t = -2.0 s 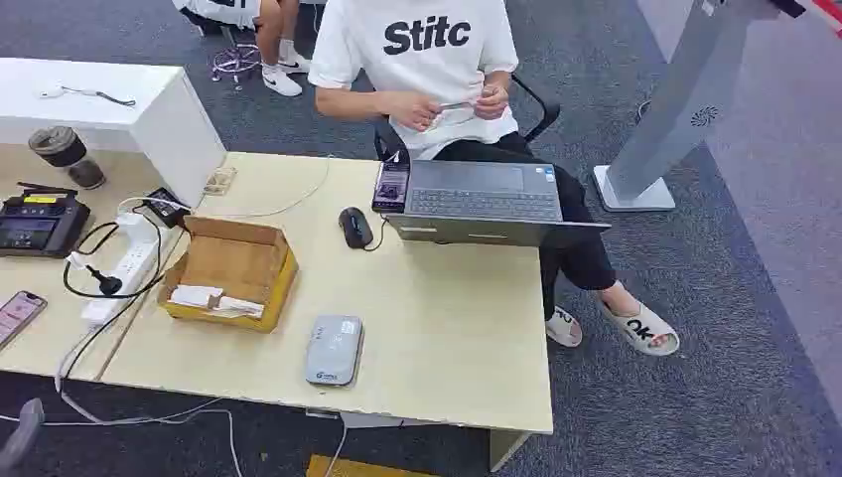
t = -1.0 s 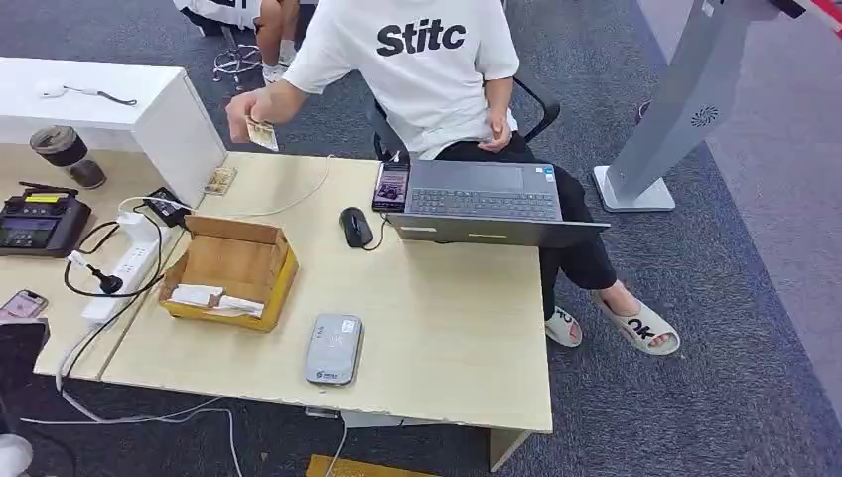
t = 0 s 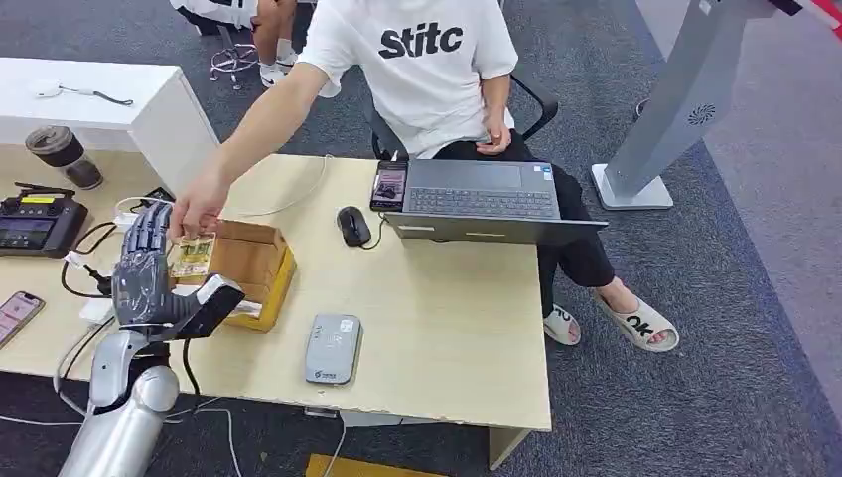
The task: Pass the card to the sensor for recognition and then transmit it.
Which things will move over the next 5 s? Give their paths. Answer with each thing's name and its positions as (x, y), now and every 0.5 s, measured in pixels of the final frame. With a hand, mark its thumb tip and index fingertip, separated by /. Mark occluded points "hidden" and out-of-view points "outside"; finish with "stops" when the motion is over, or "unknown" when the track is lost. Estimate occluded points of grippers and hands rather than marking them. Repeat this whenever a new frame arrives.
yellow printed card: (193, 254) (223, 266) (222, 250) (229, 257) (259, 279) (288, 301) (297, 307) (277, 292) (257, 277) (236, 261) (221, 244)
five-fingered robot hand: (197, 286)/(166, 204) (225, 282)/(203, 217) (218, 256)/(216, 245) (226, 264)/(226, 252) (256, 284)/(259, 274) (286, 305)/(291, 295) (296, 312)/(302, 302) (276, 297)/(281, 287) (257, 283)/(260, 271) (235, 267)/(238, 255) (218, 250)/(221, 236)
human hand on the left: (192, 233)/(175, 240) (225, 247)/(212, 253) (253, 232)/(241, 235) (334, 196)/(336, 211) (324, 196)/(325, 209) (315, 196)/(314, 208) (310, 197)/(305, 208) (311, 199)/(296, 212) (312, 201)/(288, 216) (273, 213)/(244, 226) (211, 227)/(185, 232)

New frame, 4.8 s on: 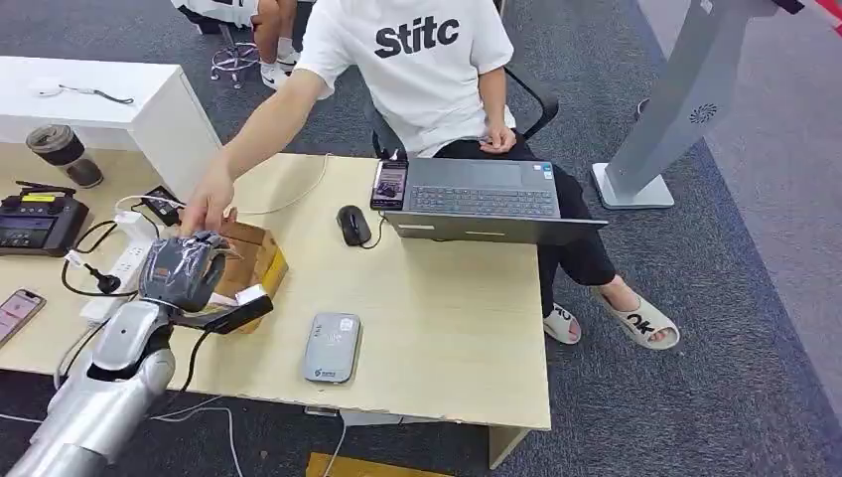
yellow printed card: (222, 250) (218, 233) (286, 210) (339, 191) stops
five-fingered robot hand: (220, 257)/(225, 244) (216, 240)/(216, 225) (200, 257)/(195, 214) (186, 280)/(176, 209) (177, 321)/(170, 233) (178, 337)/(176, 257) (184, 340)/(183, 266) (195, 341)/(193, 270) (201, 337)/(203, 280) (198, 328)/(204, 298) (194, 323)/(197, 307)
human hand on the left: (212, 231)/(185, 236) (210, 223)/(184, 225) (283, 204)/(270, 211) (323, 194)/(315, 206) (249, 217)/(222, 228) (250, 220)/(219, 230) stops

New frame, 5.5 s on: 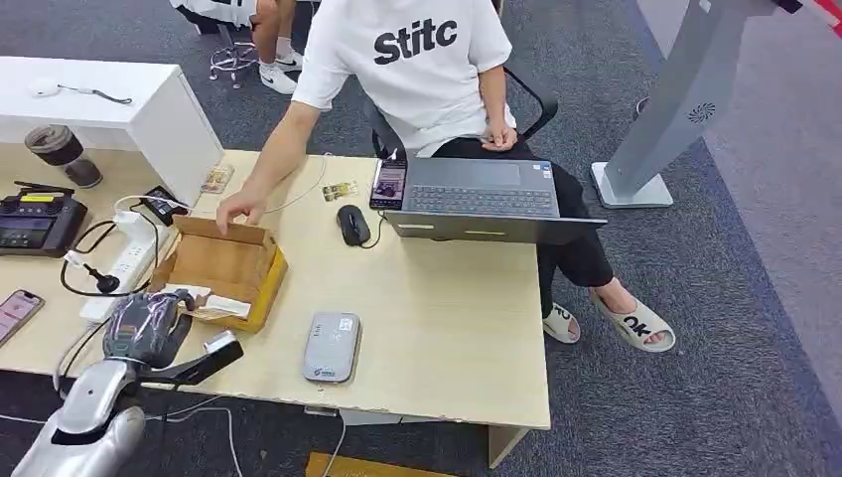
yellow printed card: (207, 314) (199, 310) (204, 312) (207, 312) hidden hidden hidden (217, 299) (221, 307) stops
five-fingered robot hand: (188, 318)/(192, 304) (175, 308)/(179, 296) (160, 276)/(161, 262) (170, 279)/(163, 227) (187, 293)/(177, 215) (183, 301)/(176, 223) (169, 311)/(165, 233) (155, 321)/(154, 244) (199, 322)/(196, 246) (238, 320)/(233, 249) (233, 320)/(233, 273)

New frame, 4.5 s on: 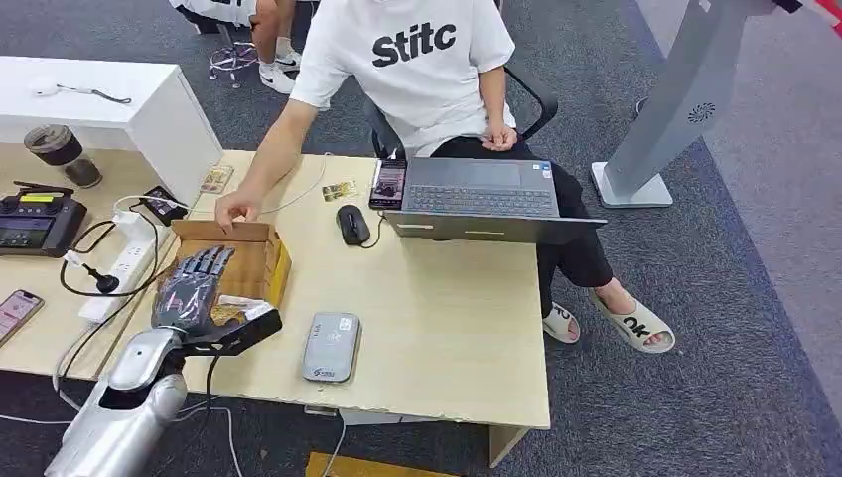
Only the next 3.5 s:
yellow printed card: (225, 314) (224, 311) (224, 307) (199, 267) (136, 181) (158, 145) (283, 173) (320, 224)
open yellow cardboard box: (226, 275) (226, 275) (227, 274) (232, 267) (239, 258) stops
five-fingered robot hand: (238, 320)/(233, 249) (233, 320)/(233, 273) (228, 310)/(232, 287) (197, 270)/(203, 258) (127, 189)/(131, 173) (102, 170)/(77, 130) (129, 252)/(47, 172) (116, 378)/(3, 340)
human hand on the left: (250, 221)/(228, 232) (249, 220)/(229, 231) (248, 218)/(229, 229) (227, 201)/(208, 214) (159, 158)/(144, 171) (159, 138)/(155, 148) (283, 169)/(280, 180) (316, 225)/(312, 235)

